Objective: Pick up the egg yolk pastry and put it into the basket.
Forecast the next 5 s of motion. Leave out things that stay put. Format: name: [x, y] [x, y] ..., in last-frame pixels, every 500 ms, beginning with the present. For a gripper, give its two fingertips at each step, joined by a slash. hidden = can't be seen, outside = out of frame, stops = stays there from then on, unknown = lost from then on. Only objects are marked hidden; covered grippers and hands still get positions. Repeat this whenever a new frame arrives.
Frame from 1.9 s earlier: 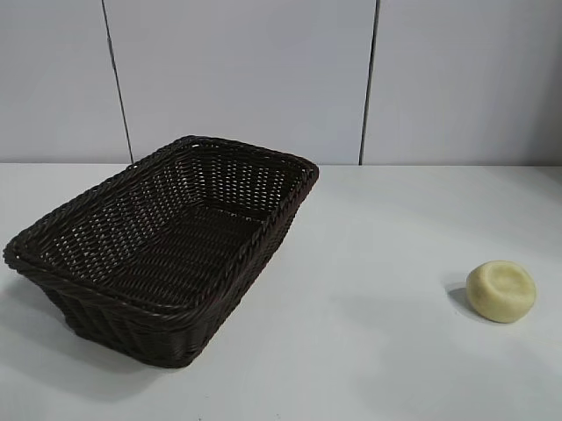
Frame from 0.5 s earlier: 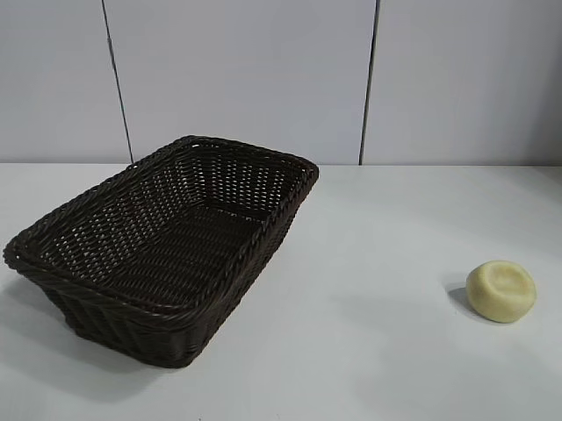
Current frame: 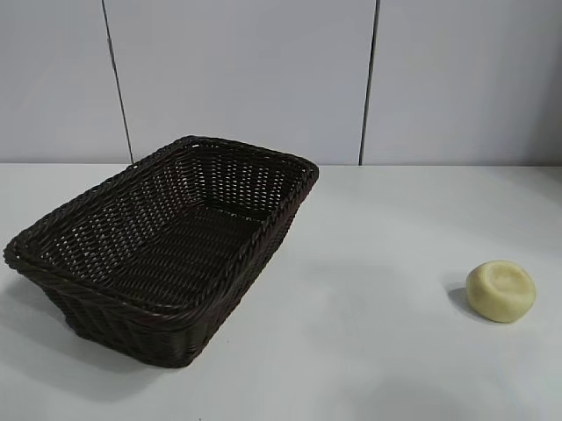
left gripper: outside outside [90, 147]/[18, 181] [131, 160]/[53, 197] [130, 143]/[49, 199] [130, 126]/[44, 201] [100, 172]/[4, 244] [87, 191]/[0, 254] [106, 239]/[12, 297] [111, 262]/[38, 321] [108, 285]/[64, 337]
right gripper: outside [537, 143]/[560, 193] [426, 162]/[479, 211] [380, 134]/[433, 178] [338, 148]/[397, 183] [296, 163]/[361, 188] stops

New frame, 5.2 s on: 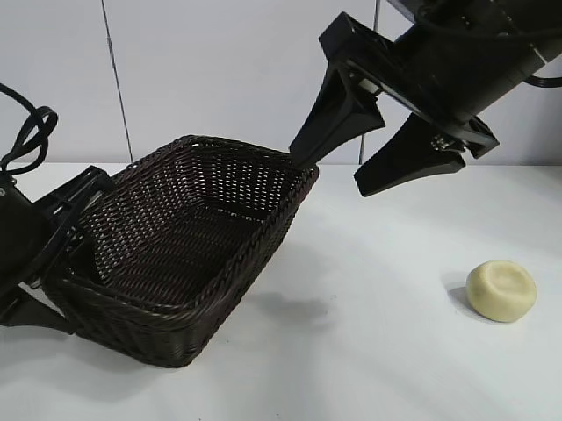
dark brown wicker basket: [163, 250] [190, 254] [211, 209] [223, 226] [238, 238] [246, 264] [250, 267] [254, 275] stops
left gripper: [95, 294]/[72, 330] [94, 296]/[77, 316] [105, 232]/[89, 247] [102, 219]/[82, 227] [115, 220]/[92, 227] [123, 241]/[101, 246] [133, 236]/[97, 244] [146, 217]/[62, 233] [81, 179]/[0, 172] outside outside

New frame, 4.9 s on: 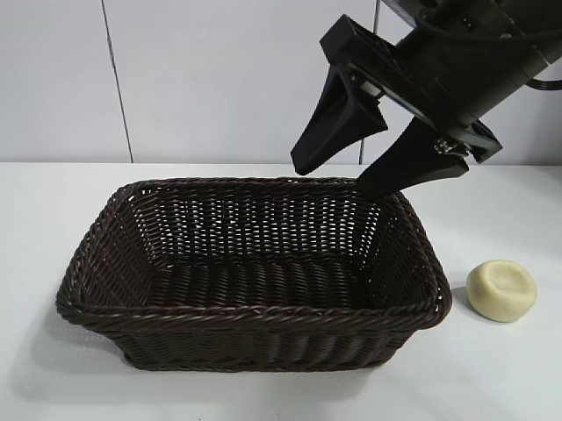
egg yolk pastry: [501, 291] [501, 291] [501, 291] [501, 291] [501, 291] [501, 291] [501, 291] [501, 291] [502, 291] [502, 292] [459, 237]
right gripper: [297, 166]/[361, 190] [297, 166]/[362, 191] [297, 167]/[362, 191] [298, 167]/[362, 191] [303, 163]/[368, 187] [366, 144]/[435, 166] [478, 157]/[536, 176] [493, 198]/[560, 214] [470, 255]/[538, 273] [487, 283]/[523, 280] [450, 230]/[482, 225]

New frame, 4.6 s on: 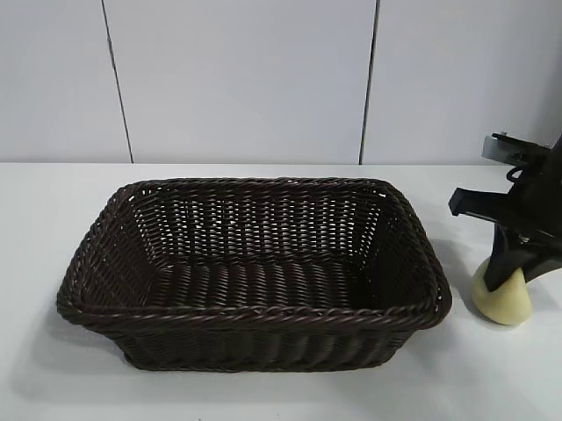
egg yolk pastry: [501, 292] [454, 229] [406, 166] [296, 165] [270, 231] [262, 262] [257, 282] stops
right gripper: [490, 286]/[522, 280] [444, 222]/[476, 217] [399, 158]/[431, 154] [292, 158]/[324, 157] [266, 226]/[296, 224] [239, 206]/[287, 213] [209, 158]/[283, 179] [380, 140]/[436, 151] [530, 154]/[560, 161] [560, 158]/[560, 165] outside

